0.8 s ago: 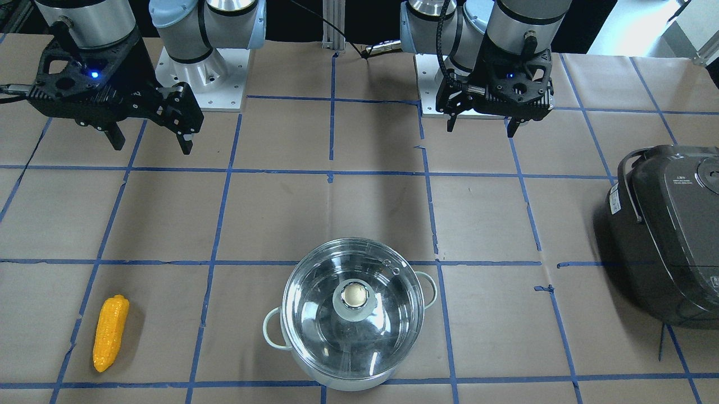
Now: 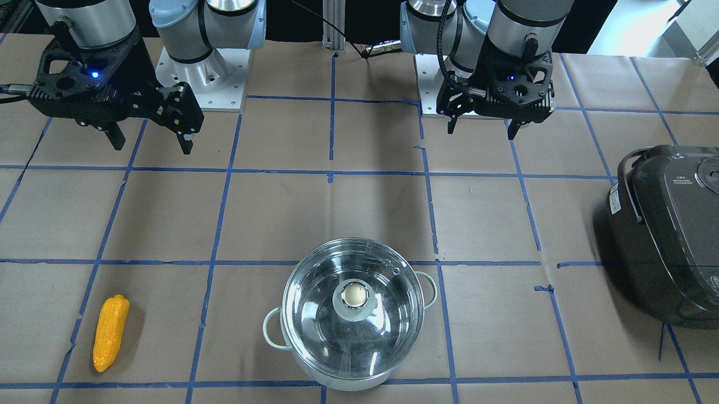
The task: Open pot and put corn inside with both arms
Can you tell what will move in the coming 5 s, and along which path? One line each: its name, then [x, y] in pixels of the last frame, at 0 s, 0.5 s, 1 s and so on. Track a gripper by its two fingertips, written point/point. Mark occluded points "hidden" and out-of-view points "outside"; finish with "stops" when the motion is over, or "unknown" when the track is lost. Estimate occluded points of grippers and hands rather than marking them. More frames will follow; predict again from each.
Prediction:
glass pot lid: [353, 307] [353, 307] [353, 307] [353, 307] [353, 307] [351, 309] [349, 311] [365, 308] [438, 292] [512, 275] [530, 272]
yellow corn cob: [110, 332] [110, 332] [110, 332] [110, 332] [110, 332] [110, 332] [110, 332] [118, 332] [149, 331] [180, 330] [227, 328]
robot's left gripper: [506, 137]/[452, 132] [494, 166]/[438, 161] [421, 230]/[364, 225] [387, 261]/[331, 258] [375, 281]/[321, 278] [371, 293]/[318, 290] [369, 299]/[319, 295] [360, 300]/[332, 298] [402, 272]/[371, 270] [526, 258]/[495, 256] [566, 269]/[539, 267]
robot's right gripper: [188, 152]/[126, 148] [188, 152]/[126, 148] [188, 152]/[126, 148] [156, 181]/[92, 176] [96, 255]/[39, 251] [114, 290]/[69, 288] [127, 320]/[88, 319] [128, 327]/[95, 326] [121, 326]/[102, 326] [170, 318]/[147, 319] [287, 303]/[263, 303]

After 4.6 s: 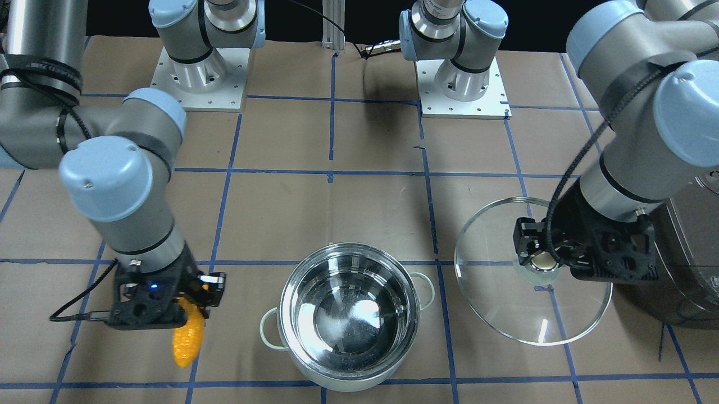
glass pot lid: [534, 270] [529, 273] [523, 275] [518, 277] [515, 290] [512, 305] [509, 319] stops
yellow corn cob: [189, 330] [243, 328] [298, 326] [353, 323] stops
robot's left gripper: [548, 261]/[518, 259] [561, 273]/[536, 271] [525, 251]/[503, 249] [528, 262]/[506, 261] [537, 297]/[514, 296] [527, 313]/[505, 312] [530, 314]/[501, 312] [543, 281]/[498, 277] [557, 190]/[505, 185] [564, 158]/[510, 152] [551, 158]/[497, 154]
robot's right gripper: [205, 314]/[182, 315] [319, 304]/[296, 305] [371, 313]/[349, 314] [369, 311]/[349, 313] [366, 311]/[347, 313] [367, 311]/[343, 313] [372, 301]/[330, 305] [309, 249]/[258, 248] [232, 193]/[179, 187] [220, 171]/[167, 166] [224, 168]/[172, 164]

